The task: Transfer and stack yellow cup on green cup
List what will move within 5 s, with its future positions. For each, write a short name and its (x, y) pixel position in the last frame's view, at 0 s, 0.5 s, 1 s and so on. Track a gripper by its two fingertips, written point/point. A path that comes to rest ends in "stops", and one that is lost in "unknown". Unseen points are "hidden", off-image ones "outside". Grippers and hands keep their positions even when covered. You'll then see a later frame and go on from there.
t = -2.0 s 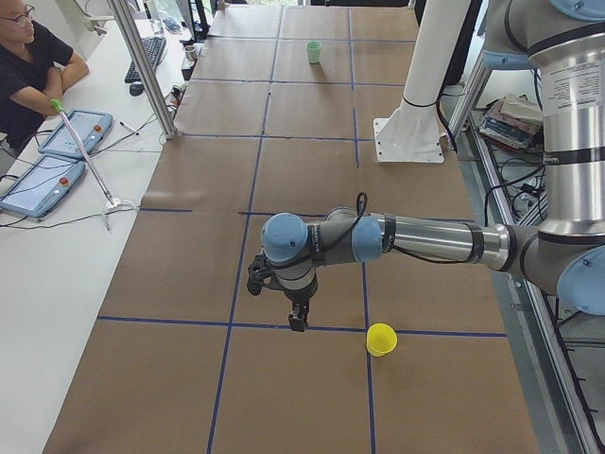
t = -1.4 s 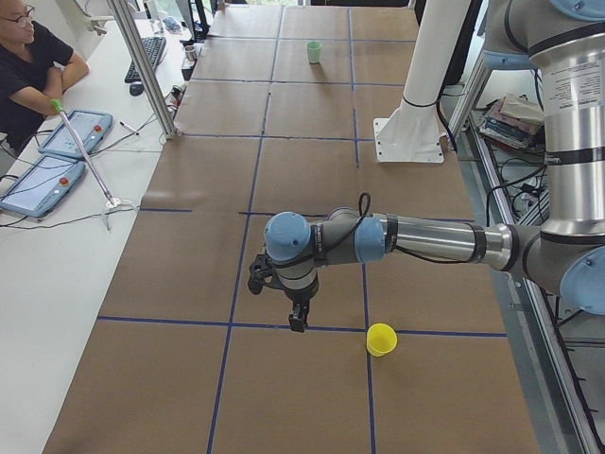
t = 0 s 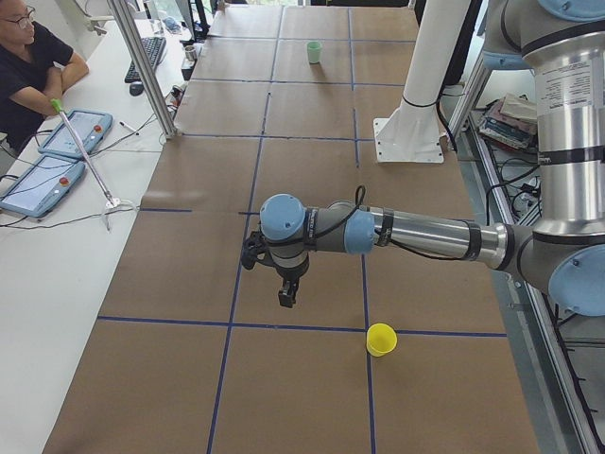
robot's left gripper: (292, 299)/(300, 268) (294, 260)/(293, 233) (299, 250)/(289, 230) (313, 263)/(293, 252) (335, 278)/(308, 277) (359, 292)/(329, 299) (375, 314)/(345, 325) (382, 316)/(354, 329) (387, 326)/(360, 340) (390, 339)/(363, 353) (395, 347)/(369, 361)

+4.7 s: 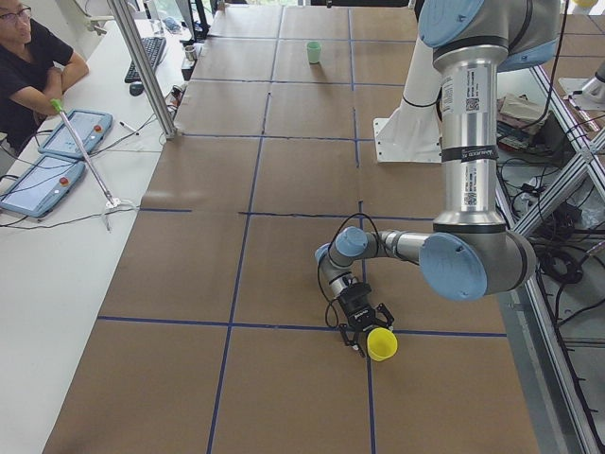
yellow cup: (382, 344) (381, 357) (380, 369) (309, 357) (255, 324) (212, 278) (218, 215) (232, 162) (257, 145) (282, 129) (296, 119)
robot's left gripper: (392, 342)/(365, 357) (397, 358)/(376, 369) (393, 377)/(371, 386) (333, 381)/(310, 381) (251, 345)/(234, 334) (206, 283)/(199, 269) (200, 223)/(203, 210) (226, 164)/(237, 153) (258, 131)/(271, 123) (279, 127)/(293, 121) (289, 123)/(303, 117)
robot's right gripper: (329, 11)/(325, 4) (329, 11)/(325, 5) (328, 11)/(323, 4) (326, 10)/(321, 4) (324, 10)/(318, 3) (323, 9)/(317, 3) (319, 14)/(311, 10) (308, 25)/(299, 22) (304, 43)/(298, 43) (306, 70)/(303, 70) (295, 94)/(295, 91)

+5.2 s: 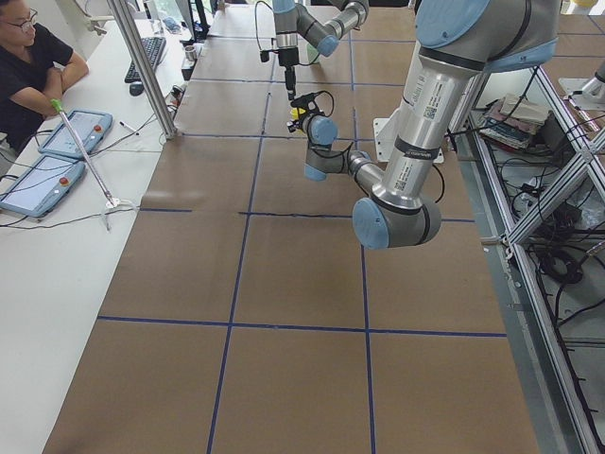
yellow cup: (299, 116) (301, 114) (301, 111) (300, 107) (295, 100) (290, 93) (293, 70) (300, 43) (307, 39) (314, 35) (314, 39)
robot's left gripper: (292, 122)/(306, 116) (296, 120)/(310, 114) (296, 118)/(310, 112) (296, 114)/(311, 108) (293, 114)/(314, 106) (291, 114)/(311, 105) (289, 117)/(309, 108) (289, 122)/(308, 111) stops
robot's right gripper: (291, 100)/(293, 96) (300, 111)/(301, 106) (304, 112)/(304, 108) (305, 113)/(305, 112) (301, 111)/(301, 111) (290, 99)/(290, 99) (292, 66)/(293, 65) (308, 37)/(309, 36) (318, 31)/(318, 31) (317, 35)/(317, 35) (318, 37)/(318, 36)

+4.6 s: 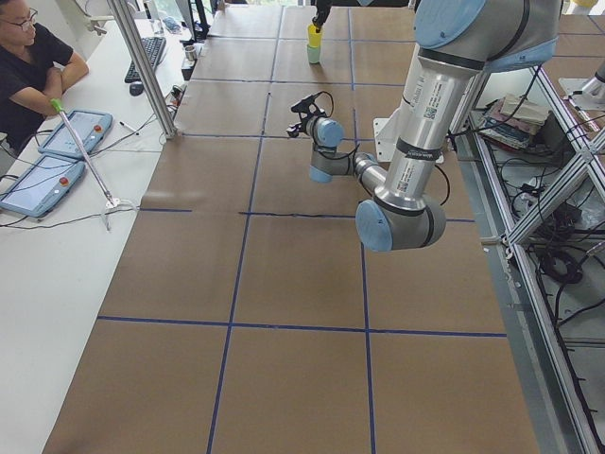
yellow cup: (315, 35) (314, 40) (314, 44) stops
robot's left gripper: (291, 127)/(310, 116) (292, 127)/(310, 115) (294, 131)/(311, 118) (284, 159)/(299, 144) (255, 188)/(265, 171) (226, 222)/(239, 203) (210, 265)/(227, 241) (243, 306)/(253, 273) (277, 325)/(283, 290) stops
robot's right gripper: (317, 35)/(318, 35) (318, 37)/(318, 36) (314, 37)/(321, 31) (311, 24)/(317, 17) (310, 16)/(314, 10) (310, 10)/(311, 3) (304, 9)/(305, 2) (304, 9)/(305, 2) (312, 10)/(313, 4) (318, 10)/(318, 3) (318, 10)/(319, 3)

